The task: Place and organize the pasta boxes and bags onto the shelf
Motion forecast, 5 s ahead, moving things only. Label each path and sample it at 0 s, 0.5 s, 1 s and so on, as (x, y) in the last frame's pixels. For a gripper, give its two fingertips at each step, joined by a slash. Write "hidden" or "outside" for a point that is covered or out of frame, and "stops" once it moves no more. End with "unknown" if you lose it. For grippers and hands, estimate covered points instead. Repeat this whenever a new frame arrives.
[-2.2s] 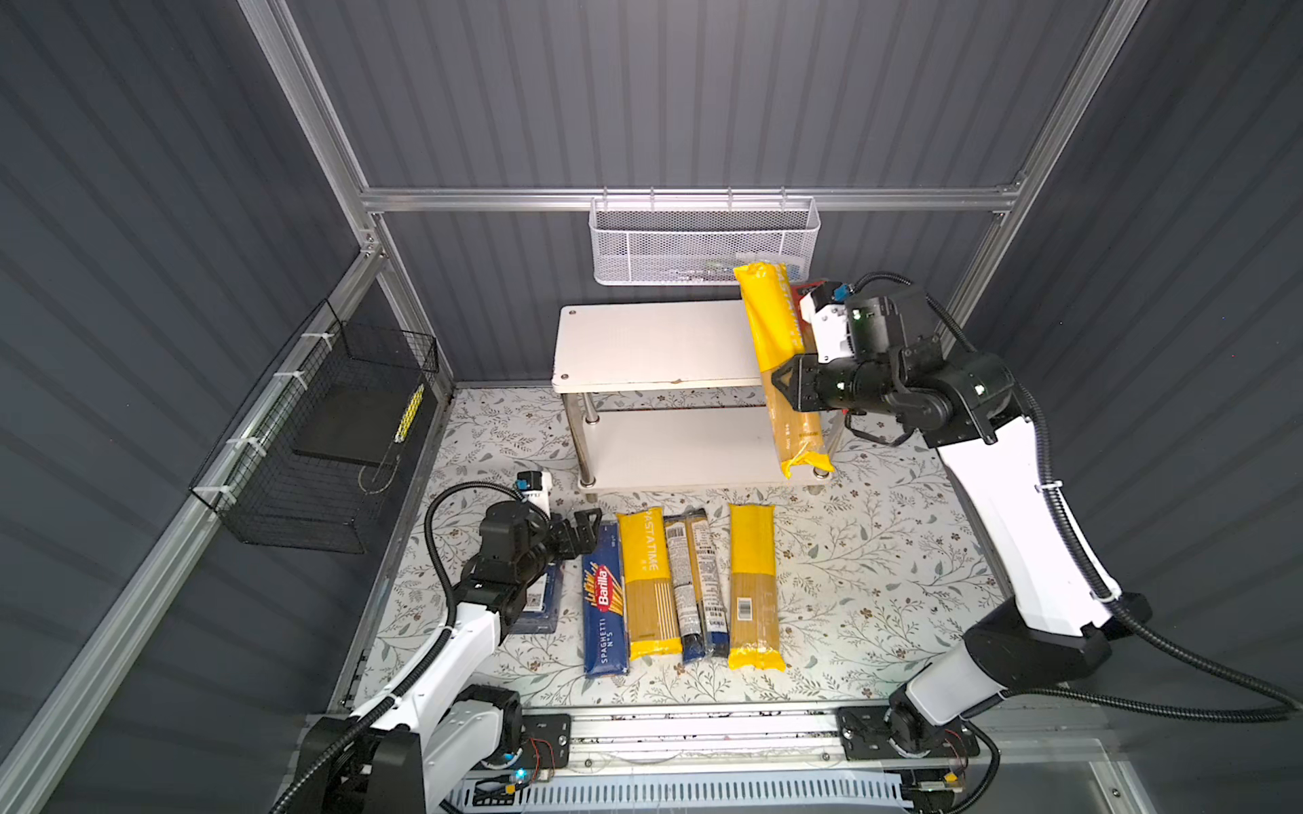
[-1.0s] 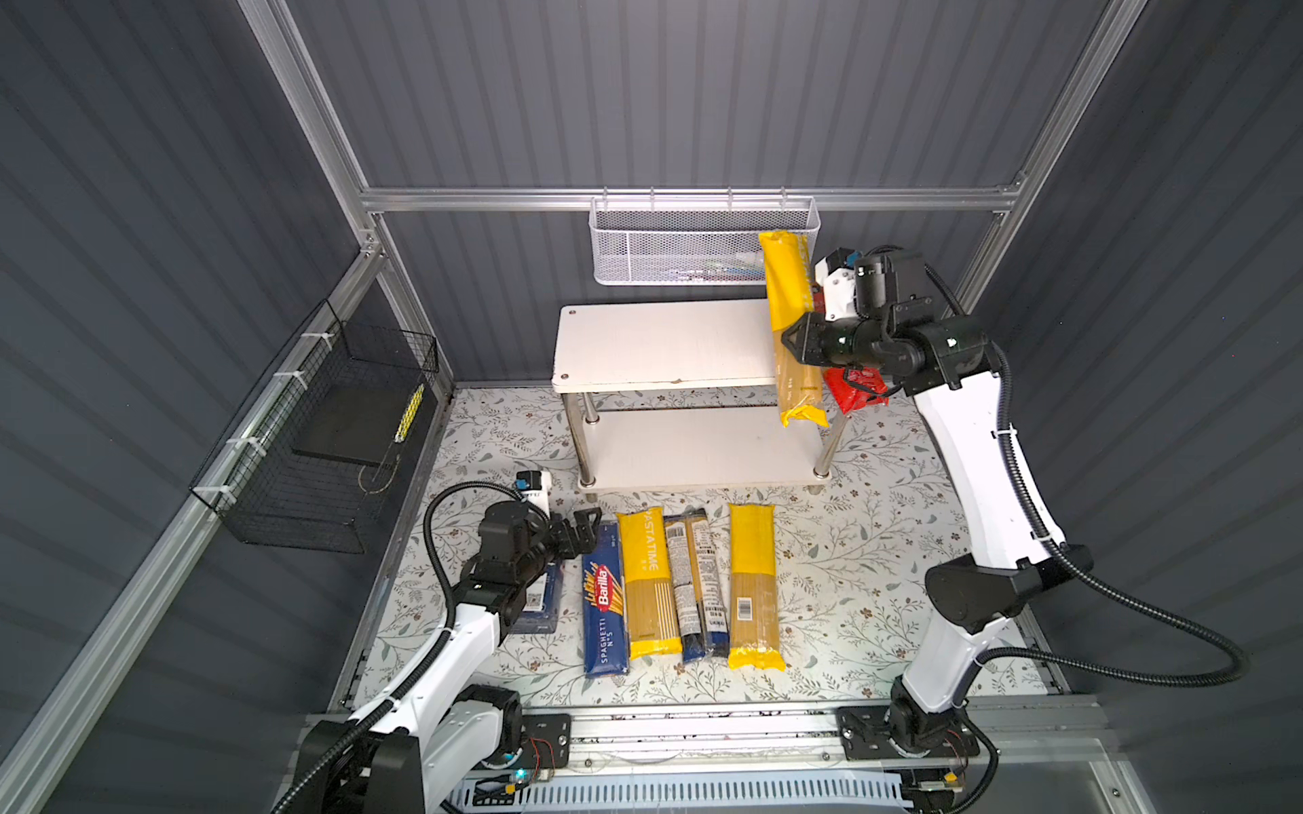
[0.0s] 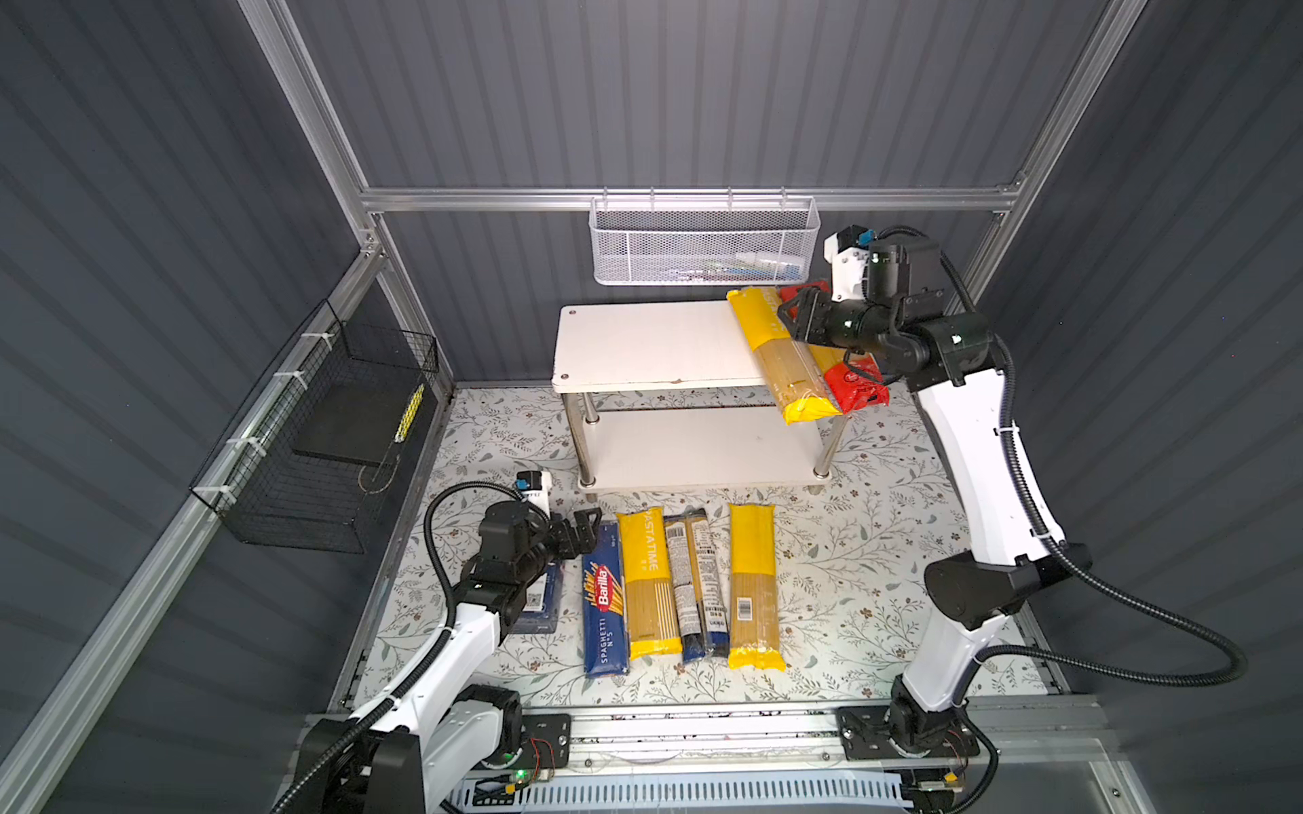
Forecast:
robot's right gripper: (777, 311)/(800, 315) (803, 395)/(834, 392) (773, 434)/(805, 429) (763, 432)/(796, 426) (750, 422)/(784, 416) (741, 415)/(774, 408) (731, 416)/(766, 407) (759, 460)/(797, 446) (759, 550)/(806, 543) (744, 572)/(796, 575) (733, 580)/(784, 583)

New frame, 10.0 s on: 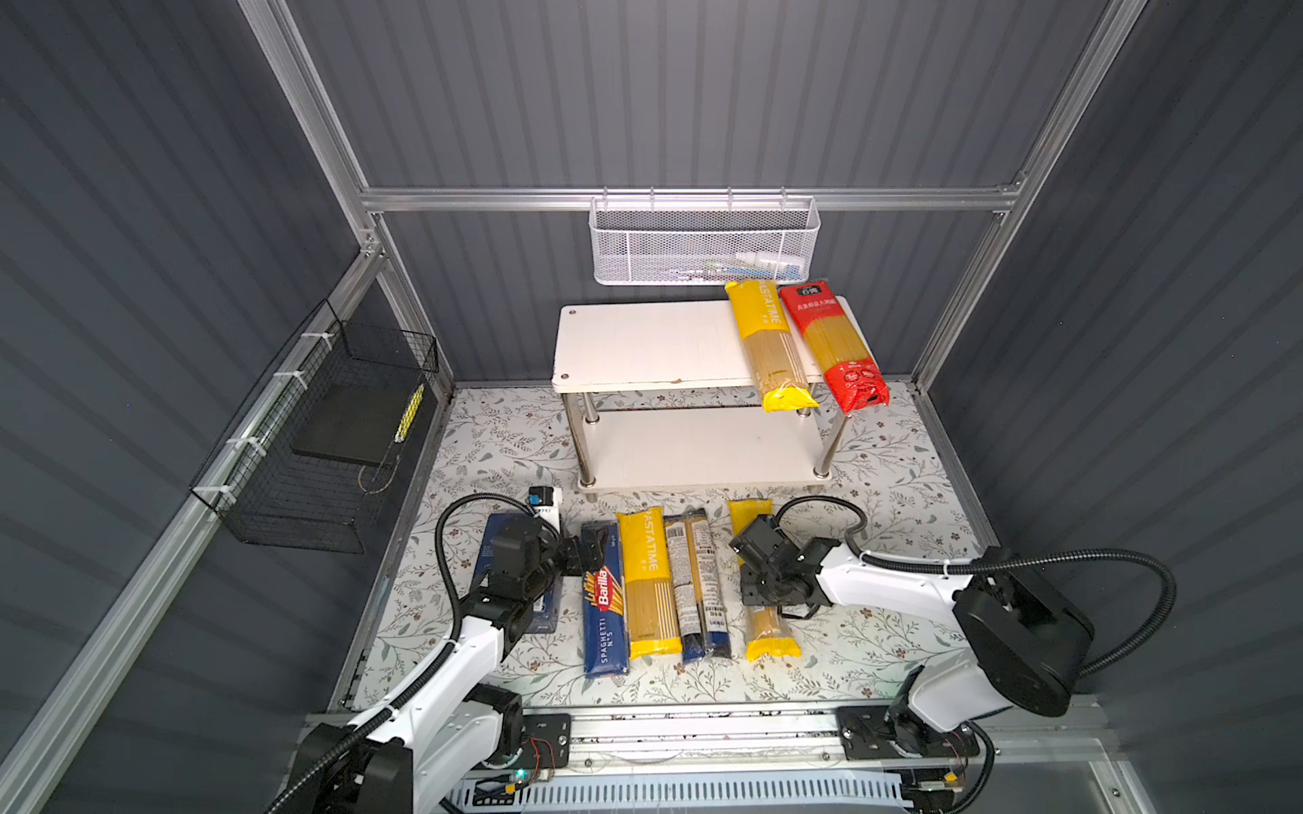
yellow spaghetti bag with barcode: (761, 580) (759, 586) (761, 584) (754, 570) (745, 554) (727, 545) (711, 507) (696, 480) (688, 427) (704, 387) (721, 350)
robot's right gripper: (745, 589)/(769, 589) (745, 595)/(763, 596) (750, 591)/(762, 592) (750, 579)/(760, 581) (737, 560)/(747, 560) (719, 553)/(729, 551) (706, 518)/(716, 515) (694, 494)/(705, 490) (684, 442)/(696, 439) (698, 402)/(712, 399) (710, 364)/(724, 364)

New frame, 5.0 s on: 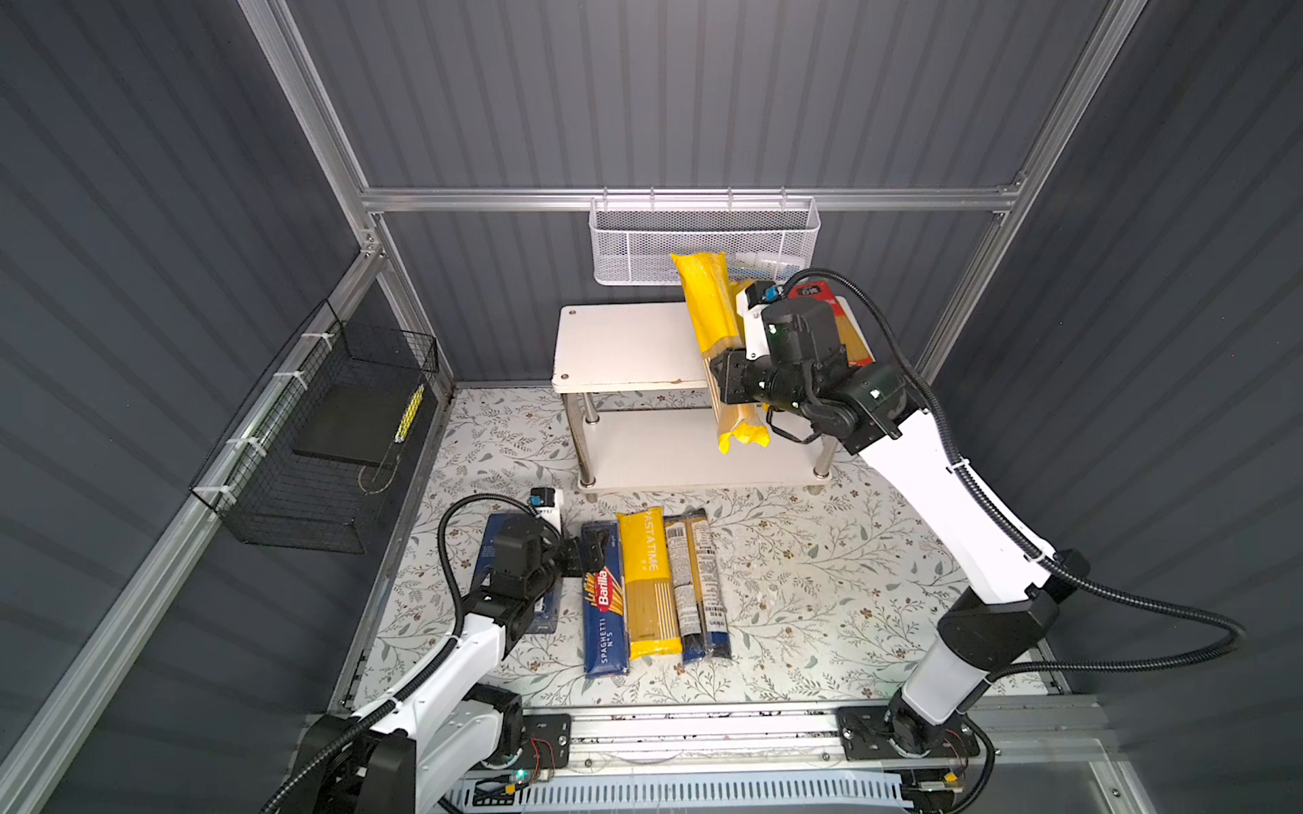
robot's right gripper: (710, 364)/(724, 364) (702, 345)/(715, 345) (700, 339)/(714, 340) (702, 322)/(718, 325) (708, 314)/(736, 318) (708, 386)/(750, 377) (707, 394)/(752, 379) (699, 403)/(743, 388) (687, 415)/(730, 399) (665, 448)/(704, 420) (643, 467)/(680, 437)

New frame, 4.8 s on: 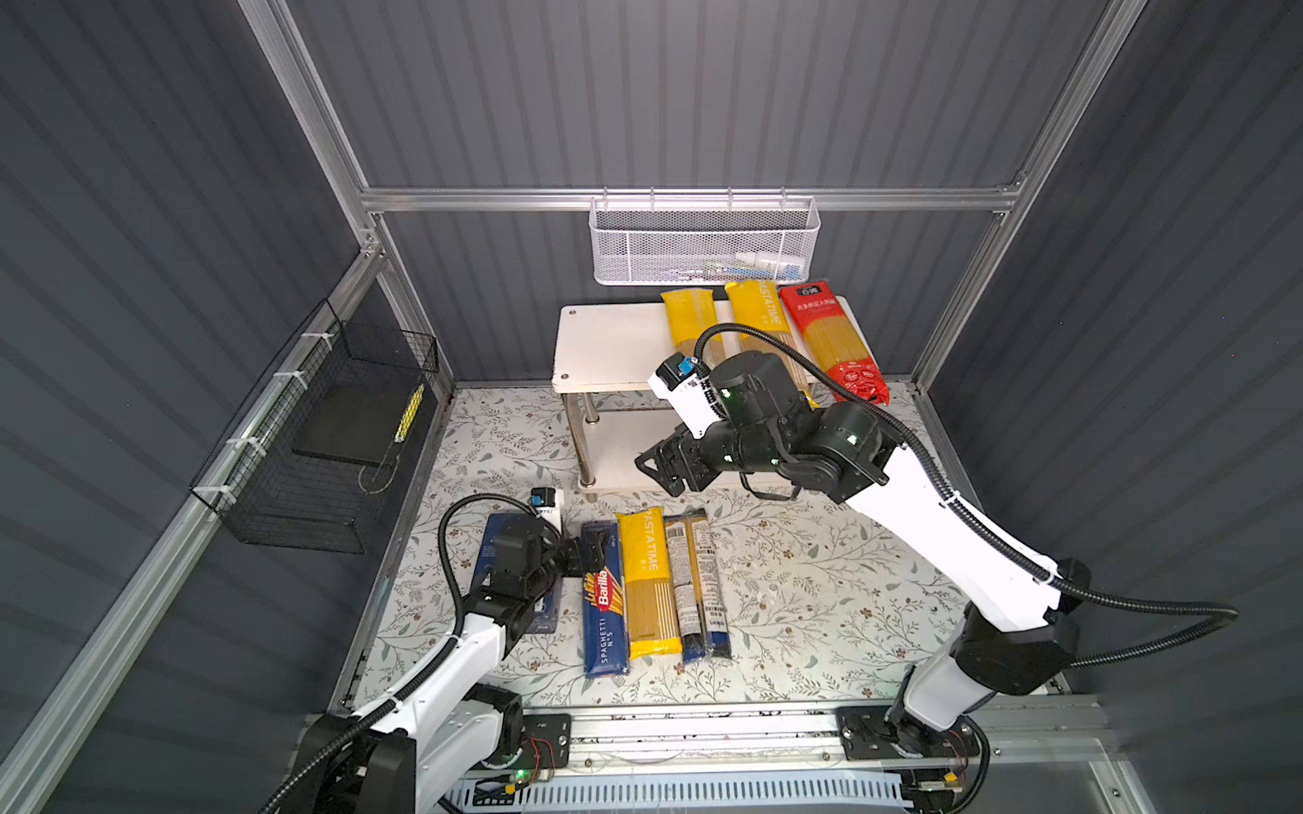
robot's left gripper: (563, 532)/(608, 532) (562, 532)/(607, 531) (562, 532)/(607, 531) (562, 532)/(607, 531) (562, 532)/(607, 531) (550, 533)/(597, 530) (538, 528)/(588, 523) (529, 532)/(580, 528) stops
robot's right gripper: (638, 464)/(675, 434) (628, 468)/(666, 438) (615, 450)/(653, 422) (614, 428)/(651, 401) (627, 481)/(664, 446) (629, 514)/(667, 481) (681, 564)/(732, 553) (672, 583)/(723, 575) (669, 590)/(719, 582) (674, 590)/(724, 584) (677, 600)/(725, 590)

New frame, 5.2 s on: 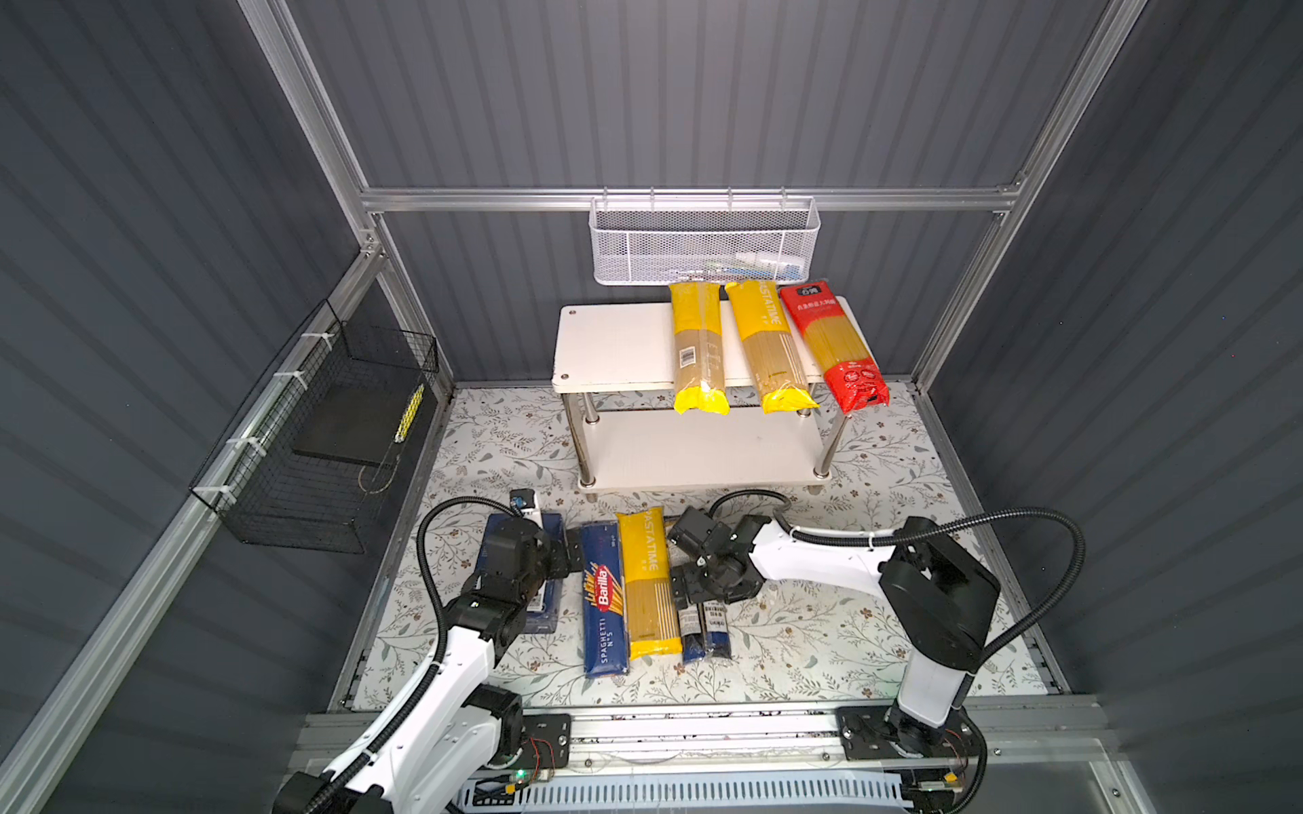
robot's right gripper: (679, 597)/(727, 589) (692, 592)/(739, 580) (690, 595)/(737, 580) (685, 598)/(733, 584) (689, 603)/(737, 587) (690, 601)/(734, 588) (694, 598)/(727, 589) (697, 596)/(722, 590) (700, 601)/(719, 597) (694, 590)/(710, 588) (682, 579)/(697, 576)

